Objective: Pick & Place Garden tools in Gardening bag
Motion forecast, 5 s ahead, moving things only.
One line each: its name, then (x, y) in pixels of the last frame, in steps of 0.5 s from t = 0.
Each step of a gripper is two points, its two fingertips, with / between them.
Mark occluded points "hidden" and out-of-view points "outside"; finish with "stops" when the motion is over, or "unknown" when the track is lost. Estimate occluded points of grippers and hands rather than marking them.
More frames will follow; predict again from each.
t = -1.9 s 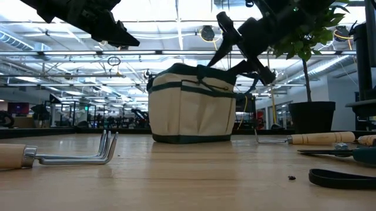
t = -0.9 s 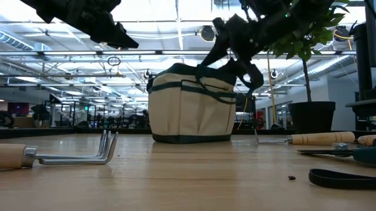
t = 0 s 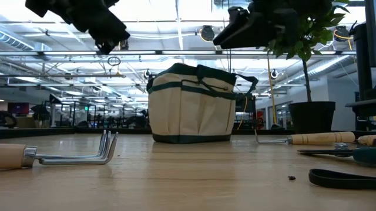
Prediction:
wooden-handled trowel: (363, 141) (363, 141) (363, 141) (363, 141) (363, 141) (363, 141) (363, 141) (364, 141) (364, 141) (362, 141) (342, 124)
robot's left gripper: (129, 37)/(125, 30) (123, 40)/(115, 30) (131, 46)/(125, 37) (137, 53)/(133, 47) (151, 65)/(149, 61) (152, 66)/(151, 62) (153, 65)/(151, 61) (153, 66)/(150, 62) (154, 68)/(152, 64) (154, 49)/(151, 45) (153, 43)/(151, 40)
robot's right gripper: (220, 48)/(214, 45) (226, 62)/(220, 60) (254, 93)/(249, 95) (288, 89)/(287, 92) (364, 109)/(367, 112) outside (367, 129)/outside (370, 152)/outside outside outside (337, 126)/(340, 128)

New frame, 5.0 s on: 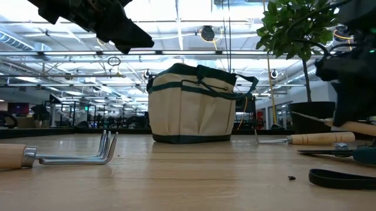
wooden-handled trowel: (342, 124) (267, 66) (232, 57) (196, 47) hidden hidden hidden hidden hidden hidden hidden
robot's left gripper: (153, 43)/(151, 40) (153, 44)/(150, 40) (159, 41)/(157, 39) (159, 41)/(158, 40) (157, 46)/(156, 45) (157, 48)/(155, 46) (157, 48)/(155, 46) (156, 46)/(155, 43) (141, 38)/(136, 31) (113, 60)/(105, 52) (110, 108)/(104, 104)
robot's right gripper: (337, 126)/(340, 128) (258, 63)/(259, 66) (224, 25)/(223, 28) (197, 57)/(196, 58) (205, 84)/(204, 83) (208, 89)/(205, 85) (204, 84)/(201, 79) (203, 65)/(201, 62) (204, 49)/(204, 52) (206, 41)/(205, 47) (207, 36)/(205, 43)

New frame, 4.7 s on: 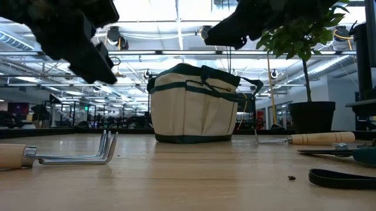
wooden-handled hand rake: (50, 155) (50, 155) (50, 155) (50, 155) (50, 155) (50, 155) (50, 155) (60, 118) (70, 81) (140, 41) (198, 32)
robot's left gripper: (115, 82)/(109, 76) (116, 108)/(110, 104) (115, 94)/(107, 89) (112, 85)/(100, 78) (119, 122)/(106, 117) (111, 144)/(98, 141) (111, 145)/(97, 142) (113, 144)/(111, 144) (131, 99)/(131, 99) (177, 28)/(177, 28) (210, 11)/(210, 11)
robot's right gripper: (207, 38)/(205, 44) (207, 36)/(205, 43) (209, 40)/(206, 46) (207, 36)/(205, 43) (208, 37)/(205, 44) (208, 37)/(205, 44) (208, 37)/(205, 44) (208, 37)/(205, 44) (207, 36)/(205, 43) (227, 38)/(221, 46) (273, 46)/(262, 57)

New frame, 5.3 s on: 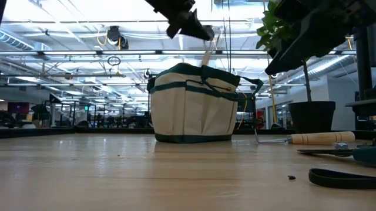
wooden-handled hand rake: (207, 55) (195, 65) hidden hidden hidden hidden hidden hidden hidden hidden hidden
wooden-handled three-prong cultivator: (307, 138) (307, 138) (307, 138) (307, 138) (307, 138) (307, 138) (310, 139) (308, 139) (307, 138) (281, 77) (237, 43)
robot's left gripper: (208, 37)/(208, 37) (201, 46)/(201, 46) (212, 80)/(211, 81) (214, 81)/(213, 82) (214, 80)/(213, 83) (215, 36)/(212, 42) outside outside outside outside outside
robot's right gripper: (277, 66)/(266, 74) (277, 60)/(264, 69) (284, 48)/(270, 59) (285, 50)/(270, 57) (284, 48)/(270, 53) (276, 65)/(266, 67) (293, 117)/(283, 118) (313, 147)/(304, 146) (312, 150)/(309, 149) (286, 75)/(280, 77) (237, 37)/(234, 38)

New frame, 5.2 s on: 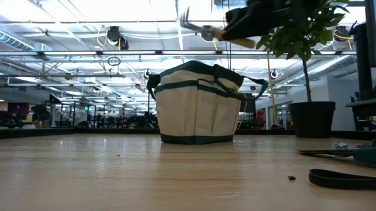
robot's left gripper: outside outside outside outside outside outside (139, 56)/(135, 57) (153, 82)/(149, 83) (156, 84)/(152, 86) (158, 88)/(154, 90) (156, 90)/(156, 90)
robot's right gripper: (221, 40)/(218, 40) (215, 77)/(213, 76) (220, 83)/(216, 82) (209, 87)/(202, 85) (215, 72)/(210, 69) (235, 70)/(231, 70) (242, 67)/(235, 70) (248, 95)/(240, 97) (242, 97)/(232, 92) (242, 110)/(233, 105) (236, 110)/(236, 109)

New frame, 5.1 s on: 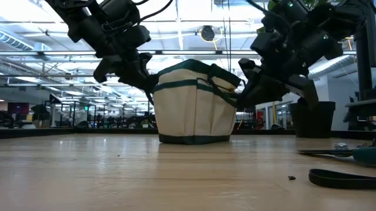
canvas gardening bag with green trim: (196, 102) (195, 86) (194, 80) (191, 88) (189, 97) (188, 100) stops
robot's left gripper: (156, 90)/(156, 91) (157, 53)/(157, 53) (159, 40)/(159, 40) (159, 55)/(159, 55) (158, 58)/(157, 60) (152, 67)/(149, 71) (147, 69)/(145, 75) (143, 62)/(141, 69) (145, 58)/(145, 65) (147, 59)/(149, 66) (146, 63)/(150, 69)
robot's right gripper: (237, 108)/(236, 108) (231, 44)/(231, 43) (231, 8)/(231, 8) (229, 11)/(229, 11) (230, 22)/(229, 21) (233, 30)/(230, 30) (252, 38)/(240, 48) (284, 75)/(274, 92) (345, 59)/(325, 83) outside outside

